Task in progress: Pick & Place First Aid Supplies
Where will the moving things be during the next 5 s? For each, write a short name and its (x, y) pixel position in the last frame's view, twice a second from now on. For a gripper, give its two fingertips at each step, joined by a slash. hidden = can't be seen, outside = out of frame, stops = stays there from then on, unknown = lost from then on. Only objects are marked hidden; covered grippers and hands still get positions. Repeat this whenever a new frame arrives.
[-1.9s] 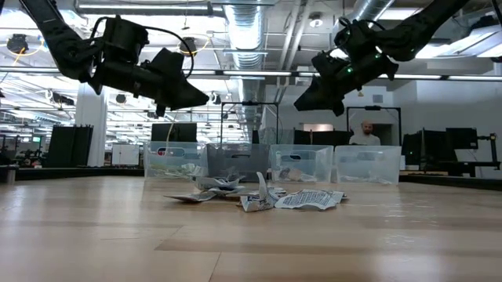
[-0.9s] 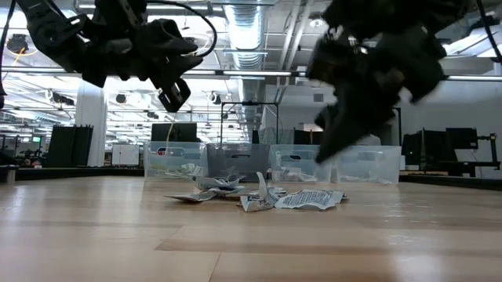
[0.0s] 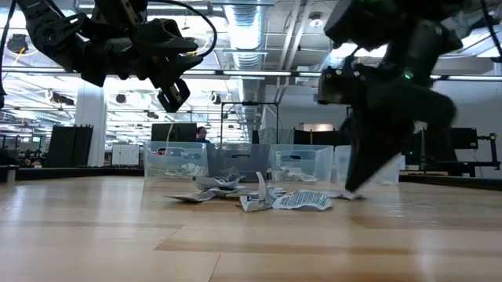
small flat white packet: (344, 195) (345, 196) (347, 196) (349, 190) (326, 80) hidden hidden hidden (303, 9) (298, 18) (285, 87)
robot's left gripper: (200, 58)/(196, 47) (201, 58)/(196, 48) (201, 58)/(196, 48) (200, 60)/(196, 49) (201, 61)/(196, 50) (202, 63)/(197, 53) (203, 66)/(199, 56) (207, 78)/(205, 70) (210, 96)/(209, 91) (202, 108)/(204, 106) (198, 110)/(201, 108)
robot's right gripper: (346, 190)/(346, 190) (330, 152)/(330, 152) (345, 193)/(341, 190) (346, 203)/(346, 203) (275, 42)/(275, 43) outside outside outside outside outside (289, 91)/(290, 91)

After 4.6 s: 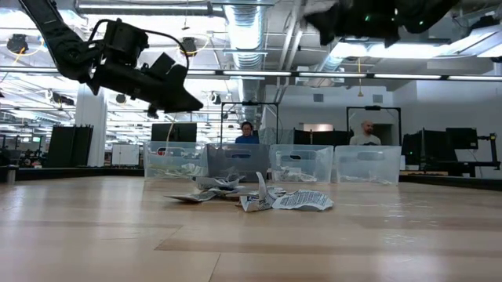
small flat white packet: (297, 20) (282, 104) (285, 132) (287, 174) stops
white packet with black text: (303, 201) (303, 201) (303, 201) (303, 201) (303, 201) (303, 201) (304, 201) (304, 202) (292, 167) (259, 67) hidden
robot's left gripper: (200, 109)/(203, 107) (198, 110)/(201, 108) (201, 109)/(203, 107) (205, 106)/(207, 103) (185, 88)/(183, 84) (175, 85)/(171, 79) (174, 85)/(170, 78) (174, 85)/(170, 78) (174, 85)/(170, 78) (175, 83)/(171, 78) (177, 79)/(173, 74)
robot's right gripper: (301, 15)/(301, 15) (286, 100)/(286, 100) (288, 120)/(289, 119) (274, 116)/(274, 115) (282, 101)/(278, 106) (310, 147)/(304, 153) (323, 199)/(314, 201) (324, 205)/(324, 205) (307, 162)/(306, 162) (257, 67)/(257, 67) outside

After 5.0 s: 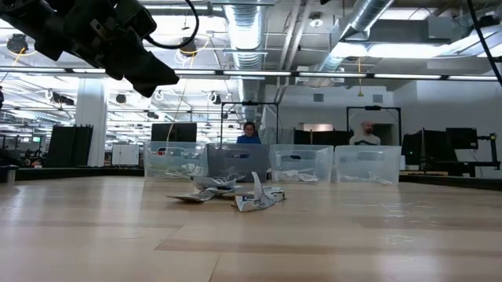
white packet with black text: hidden hidden hidden (240, 53) (239, 108) (243, 125) (243, 141) (241, 157) (240, 173) stops
robot's left gripper: (177, 79)/(173, 74) (179, 82)/(175, 77) (185, 93)/(183, 89) (183, 107)/(184, 105) (180, 106)/(183, 105) (186, 122)/(190, 121) (197, 120)/(199, 117) (202, 109)/(203, 106) (188, 65)/(185, 59) (158, 64)/(151, 54) (151, 69)/(144, 59)
robot's right gripper: outside outside outside (246, 40)/(246, 40) (245, 102)/(245, 102) (249, 123)/(249, 123) (245, 123)/(247, 121) (239, 121)/(240, 119) (241, 118)/(240, 120) (266, 98)/(251, 100) (275, 156)/(257, 153)

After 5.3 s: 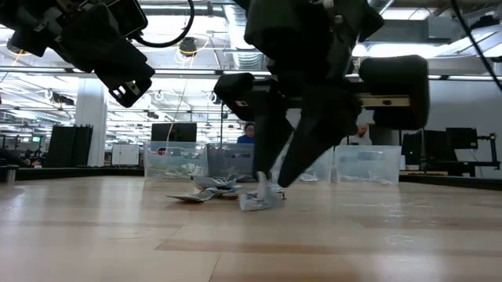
bent white and blue packet: (258, 197) (266, 191) (259, 169) (221, 101) (223, 93) (230, 106) (233, 112) (236, 115) (237, 171) stops
robot's left gripper: (151, 70)/(144, 59) (151, 70)/(144, 60) (152, 71)/(145, 60) (156, 73)/(150, 63) (178, 76)/(175, 69) (191, 93)/(191, 88) (190, 105)/(191, 101) (180, 111)/(183, 109) (180, 107)/(184, 104) (186, 107)/(189, 104) (188, 112)/(188, 105)
robot's right gripper: (282, 180)/(260, 176) (281, 195)/(260, 190) (270, 175)/(269, 175) (218, 104)/(218, 104) (227, 93)/(227, 93) (233, 109)/(233, 109) (236, 117)/(236, 117) (235, 114)/(235, 114) (241, 123)/(242, 124) (222, 110)/(223, 110) (200, 98)/(202, 100)

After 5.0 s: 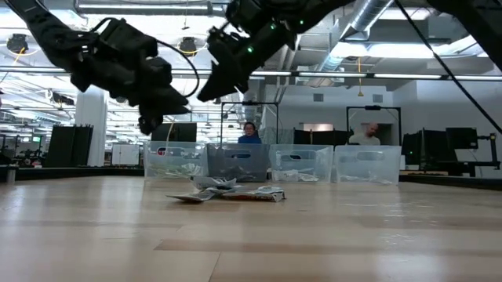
curled white medicine packet: (215, 183) (215, 183) (215, 183) (215, 183) (215, 183) (215, 183) (215, 183) (215, 183) (224, 175) (233, 167) (247, 144)
robot's left gripper: (188, 112)/(188, 105) (161, 110)/(158, 101) (177, 91)/(172, 85) (191, 111)/(185, 109) (199, 158)/(191, 162) (197, 164)/(189, 169) (198, 165)/(182, 174) (203, 171)/(186, 181) (205, 177)/(188, 186) (202, 177)/(200, 179) (233, 136)/(233, 136)
robot's right gripper: (200, 98)/(202, 100) (203, 97)/(207, 99) (250, 55)/(253, 55) (324, 48)/(324, 48) (371, 61)/(369, 64) (366, 70)/(365, 72) (359, 63)/(359, 66) stops

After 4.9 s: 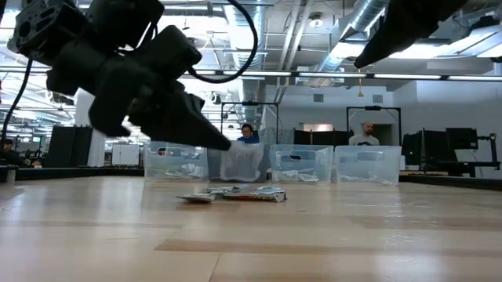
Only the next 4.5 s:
curled white medicine packet: (241, 161) (264, 90) (246, 90) (252, 127) (246, 142) (240, 157) (235, 172) stops
robot's left gripper: (228, 142)/(228, 142) (255, 71)/(255, 71) (241, 75)/(241, 75) (251, 117)/(251, 116) (246, 123)/(246, 123) (245, 126)/(247, 125) (272, 113)/(272, 113) (266, 123)/(265, 125) (236, 137)/(236, 137) (221, 156)/(221, 158)
robot's right gripper: (358, 62)/(357, 64) (354, 88)/(354, 88) (345, 114)/(345, 113) (327, 107)/(330, 106) (328, 111)/(332, 111) (324, 107)/(328, 108) (329, 106)/(332, 108) (337, 95)/(338, 98) (352, 84)/(351, 88) (354, 90)/(353, 93)

